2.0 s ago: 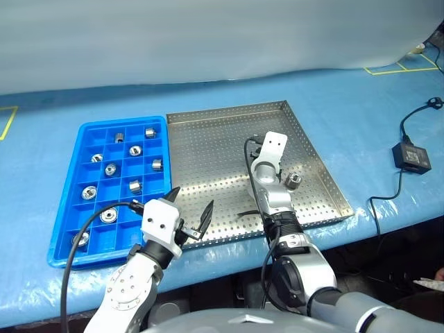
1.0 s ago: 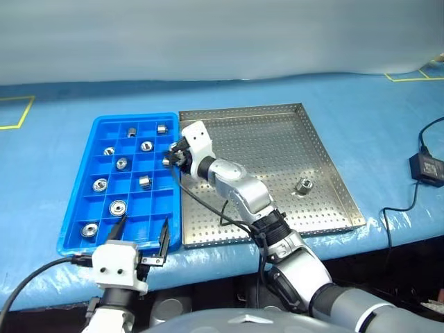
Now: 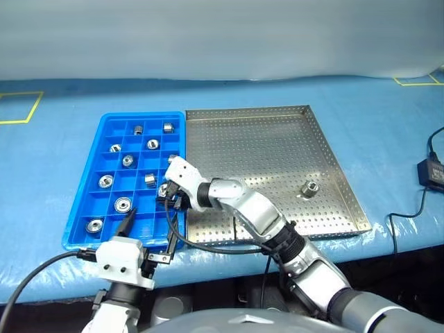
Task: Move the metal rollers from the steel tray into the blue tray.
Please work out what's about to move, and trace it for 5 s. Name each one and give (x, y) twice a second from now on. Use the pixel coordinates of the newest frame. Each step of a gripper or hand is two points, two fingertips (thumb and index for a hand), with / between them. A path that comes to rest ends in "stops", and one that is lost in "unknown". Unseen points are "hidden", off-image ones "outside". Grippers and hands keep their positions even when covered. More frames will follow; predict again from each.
metal roller: (164, 190) (167, 201) (161, 205) (153, 208) (147, 210) (149, 210) (153, 207) hidden hidden hidden hidden
metal roller: (310, 189) (310, 188) (308, 187) hidden (281, 178) (238, 156) (191, 158) (173, 184) (154, 209) (133, 214) (146, 201)
metal roller: (150, 180) (151, 179) (144, 183) (130, 189) (125, 192) (126, 191) (134, 187) (144, 182) (154, 177) (177, 171) (208, 167)
left gripper: (136, 207)/(177, 212) (142, 206)/(182, 211) (160, 197)/(196, 208) (190, 191)/(221, 209) (198, 191)/(228, 210) (178, 192)/(211, 206) (146, 206)/(183, 212) (127, 224)/(168, 223) (108, 241)/(153, 235) (100, 252)/(147, 241) (101, 249)/(149, 239)
right gripper: (155, 199)/(166, 185) (158, 191)/(178, 165) (214, 146)/(240, 132) (271, 157)/(298, 146) (269, 175)/(288, 168) (228, 160)/(244, 152) (183, 166)/(196, 154) (166, 193)/(177, 177) (148, 220)/(158, 201) (127, 228)/(138, 204) (139, 213)/(152, 193)
human hand: outside outside outside outside (407, 285)/(400, 284) (403, 276)/(397, 276) (379, 252)/(376, 252) (323, 195)/(322, 192) (267, 138)/(268, 133) (197, 158)/(191, 153) (210, 165)/(202, 159)

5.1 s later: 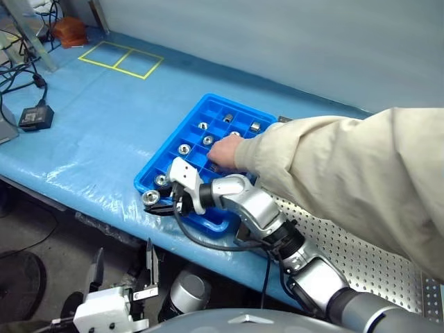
metal roller: hidden hidden hidden hidden hidden (187, 198) (166, 206) (147, 217) (128, 228) (111, 243) (97, 257)
metal roller: (151, 198) (172, 186) (188, 182) (186, 195) (181, 206) (162, 215) (136, 232) (118, 249) (99, 267) hidden hidden
metal roller: (214, 166) (296, 185) (374, 206) (365, 204) (354, 200) (332, 185) (295, 168) (270, 160) (245, 153) hidden hidden
left gripper: (102, 248)/(149, 238) (113, 239)/(158, 232) (122, 233)/(165, 228) (123, 231)/(166, 227) (126, 226)/(168, 224) (130, 213)/(171, 215) (145, 185)/(182, 190) (174, 163)/(206, 169) (203, 140)/(231, 147) (205, 135)/(232, 142) (194, 132)/(221, 139)
right gripper: (144, 210)/(157, 190) (166, 196)/(178, 178) (182, 191)/(193, 174) (181, 204)/(190, 179) (177, 207)/(188, 177) (164, 169)/(186, 144) (183, 149)/(208, 132) (217, 151)/(245, 138) (250, 154)/(281, 144) (263, 158)/(296, 154) (266, 160)/(300, 156)
human hand: (216, 165)/(209, 159) (300, 183)/(297, 178) (381, 203)/(380, 197) (375, 206)/(375, 197) (371, 209)/(370, 198) outside outside outside (407, 207)/(400, 212) (384, 189)/(378, 195) (359, 170)/(354, 176)

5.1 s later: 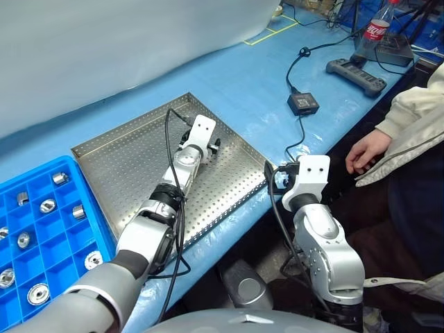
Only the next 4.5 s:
metal roller: (94, 260) (95, 259) (101, 253) (122, 235) (133, 227) (140, 221) (146, 217) stops
metal roller: hidden hidden (80, 299) hidden hidden hidden (118, 250) stops
left gripper: (192, 132)/(219, 139) (193, 141)/(209, 145) (183, 120)/(199, 121) (139, 131)/(159, 130) (121, 149)/(140, 148) (110, 166)/(129, 166) (101, 179)/(120, 179) (94, 168)/(123, 165) (87, 156)/(126, 152) (87, 157)/(130, 152)
right gripper: (266, 160)/(300, 157) (261, 158)/(295, 155) (247, 155)/(279, 149) (205, 157)/(234, 144) (190, 163)/(217, 147) (183, 169)/(208, 150) (178, 175)/(201, 153) (180, 175)/(203, 154) stops
human hand: (354, 166)/(350, 172) (354, 167)/(350, 173) (365, 174)/(359, 180) (397, 200)/(389, 205) (408, 224)/(399, 227) (412, 245)/(403, 247) (425, 261)/(415, 262) outside outside outside

